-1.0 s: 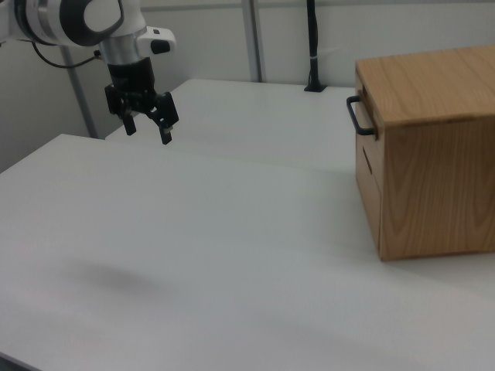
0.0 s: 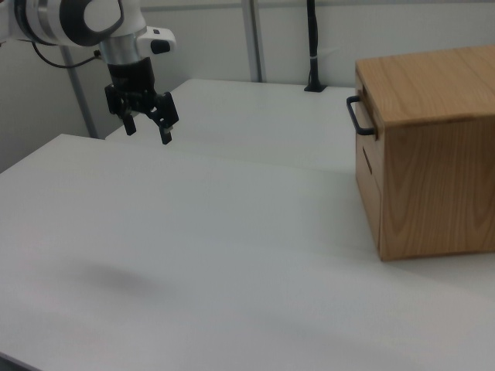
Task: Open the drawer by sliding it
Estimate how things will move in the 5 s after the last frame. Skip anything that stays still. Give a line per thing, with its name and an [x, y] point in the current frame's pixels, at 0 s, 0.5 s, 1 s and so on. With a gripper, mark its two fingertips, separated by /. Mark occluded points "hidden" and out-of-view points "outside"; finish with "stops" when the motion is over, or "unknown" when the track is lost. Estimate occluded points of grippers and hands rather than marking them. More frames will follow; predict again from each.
wooden drawer with black handle: [432, 131] [432, 131] [432, 131] [432, 131] [432, 131] [432, 131] [432, 131] [428, 131] [422, 131] [382, 135] [325, 139]
gripper: [168, 143]/[135, 136] [168, 143]/[135, 136] [194, 129]/[157, 129] [265, 112]/[229, 128] [321, 100]/[291, 128] [352, 105]/[328, 132] [370, 110]/[356, 128] [370, 121]/[361, 132] [364, 126]/[359, 132] [310, 132]/[305, 136] [239, 142]/[233, 144]

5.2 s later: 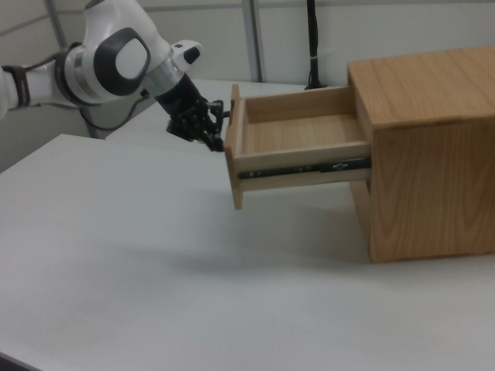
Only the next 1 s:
gripper: [220, 147]/[213, 149] [186, 132]/[155, 135] [156, 158]/[128, 150]

